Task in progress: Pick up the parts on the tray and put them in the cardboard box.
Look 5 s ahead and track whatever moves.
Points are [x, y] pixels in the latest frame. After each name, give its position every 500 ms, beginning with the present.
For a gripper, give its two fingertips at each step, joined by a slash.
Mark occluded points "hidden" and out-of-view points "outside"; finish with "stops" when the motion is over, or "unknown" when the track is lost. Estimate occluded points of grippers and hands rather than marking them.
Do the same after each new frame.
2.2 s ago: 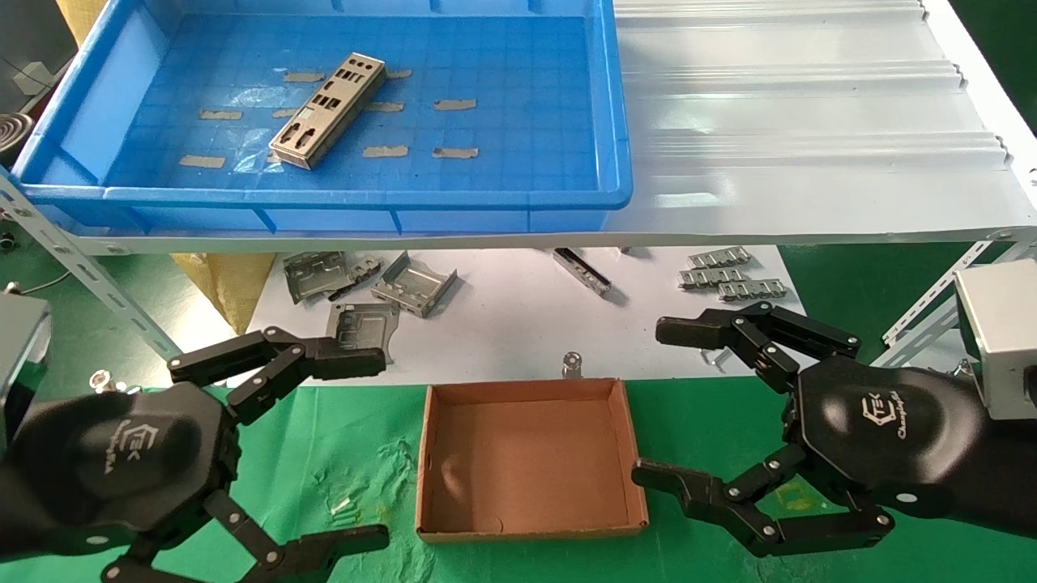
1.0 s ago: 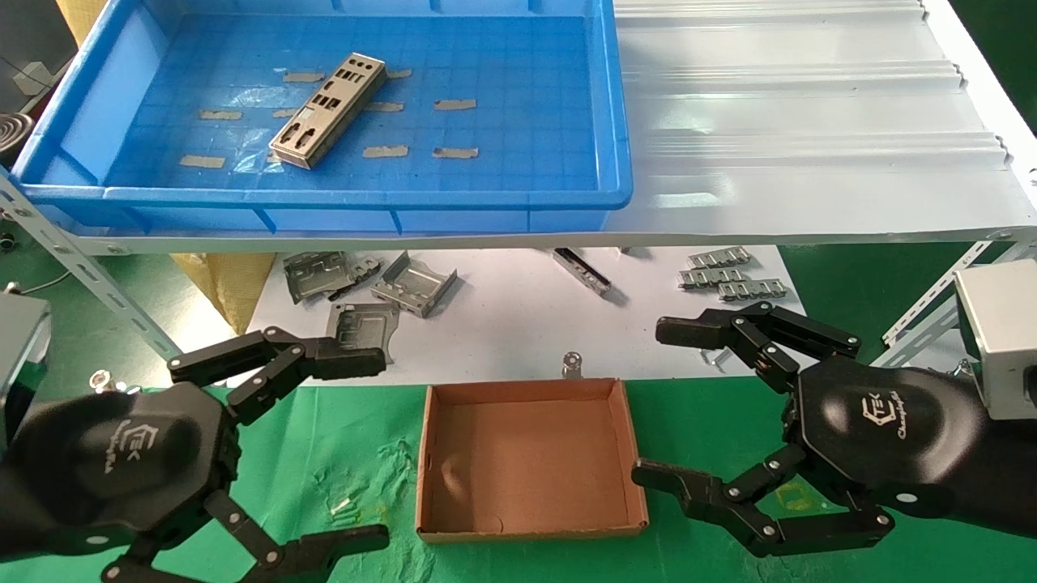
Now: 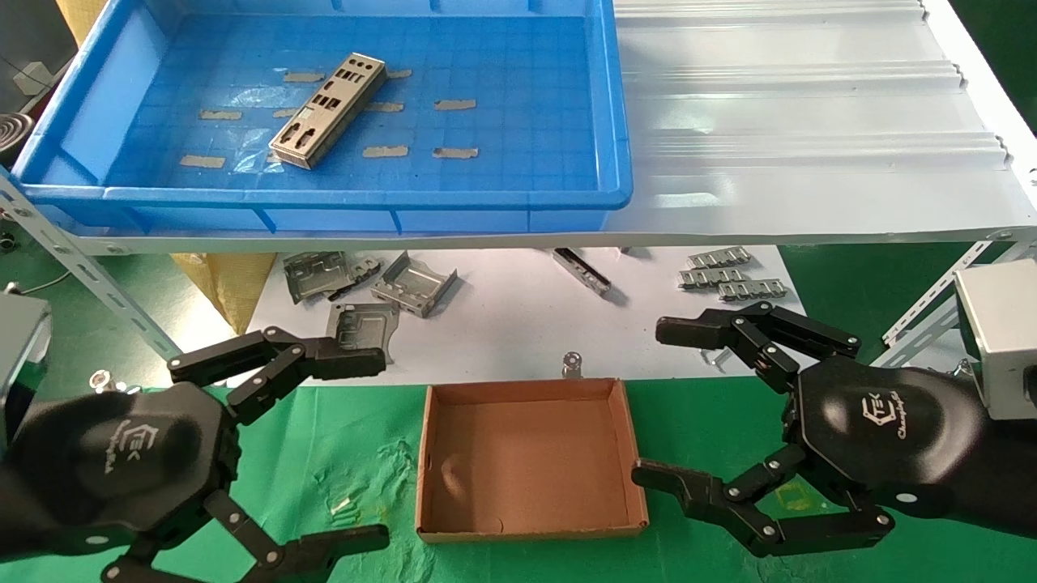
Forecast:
robot's left gripper: [375, 520]/[374, 379] [375, 520]/[374, 379] [375, 520]/[374, 379] [375, 520]/[374, 379] [375, 520]/[374, 379] [375, 520]/[374, 379] [375, 520]/[374, 379] [375, 520]/[374, 379] [385, 468]/[379, 337] [404, 186]/[369, 113] [393, 108]/[347, 59]
robot's right gripper: [642, 468]/[656, 326] [642, 468]/[656, 326] [642, 468]/[656, 326] [642, 468]/[656, 326] [641, 467]/[655, 326] [632, 452]/[645, 334] [620, 418]/[628, 357] [618, 394]/[621, 377] stops

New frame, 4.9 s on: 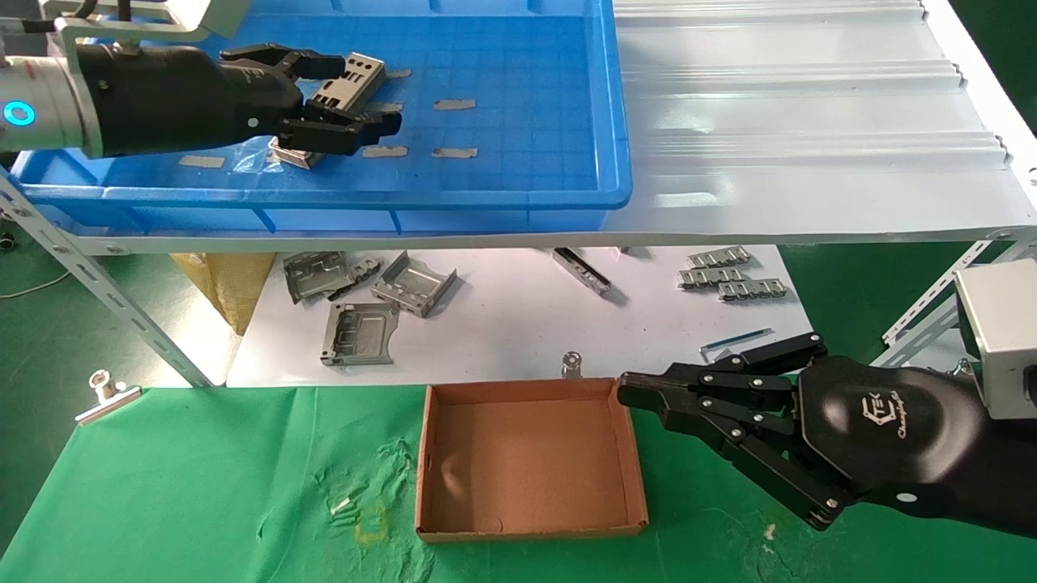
robot's left gripper: [396, 115]/[352, 64] [383, 93]/[334, 51] [385, 103]/[337, 64] [376, 100]/[327, 61] [375, 98]/[323, 64] [376, 95]/[325, 62] [373, 88]/[331, 61] [365, 77]/[344, 64] [357, 67]/[351, 62] [358, 66]/[347, 58] [370, 83]/[341, 59]
robot's right gripper: [619, 389]/[620, 382] [619, 389]/[620, 382] [618, 400]/[622, 372] [624, 433]/[634, 347] [637, 460]/[650, 330] [642, 468]/[655, 326] stops

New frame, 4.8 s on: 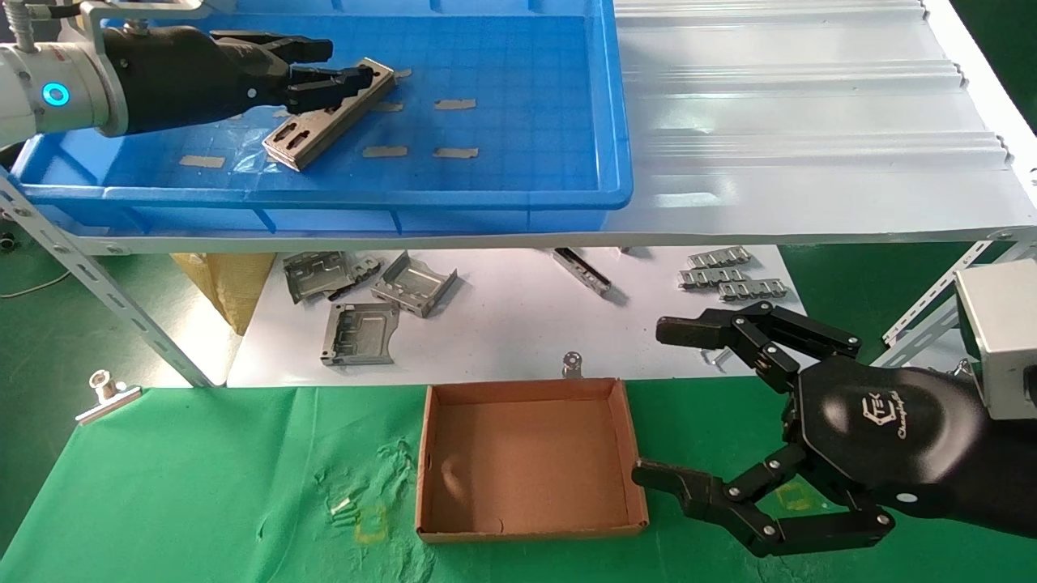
metal I/O shield plate: [329, 112] [329, 112] [329, 112] [325, 105] [323, 100] [325, 104] [326, 100] [339, 55] [484, 186] [511, 401] [525, 438]
robot's left gripper: [365, 73]/[345, 56] [373, 96]/[334, 65] [375, 100]/[337, 71] [370, 91]/[345, 72] [365, 81]/[344, 66] [370, 87]/[348, 70] [369, 74]/[349, 59] [399, 38]/[381, 20] [516, 189]/[509, 158] [544, 407]/[544, 378] [556, 446]/[554, 419]

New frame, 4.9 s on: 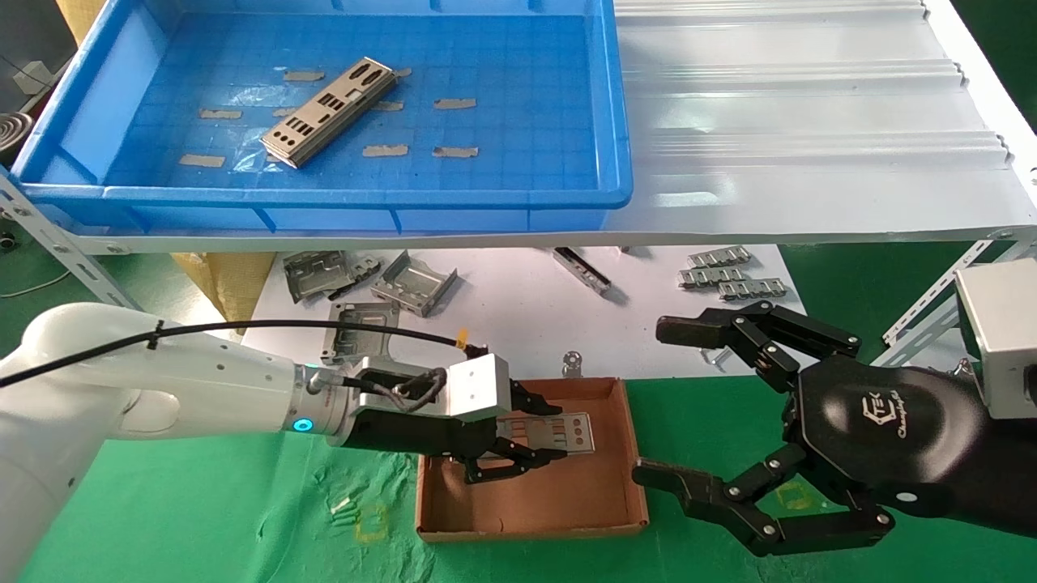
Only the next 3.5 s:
robot's left gripper: [555, 446]/[553, 419] [562, 445]/[559, 411] [576, 453]/[568, 393] [566, 452]/[555, 375] [528, 424]/[512, 344] [477, 414]/[459, 327] [422, 442]/[409, 336] [382, 503]/[379, 370]

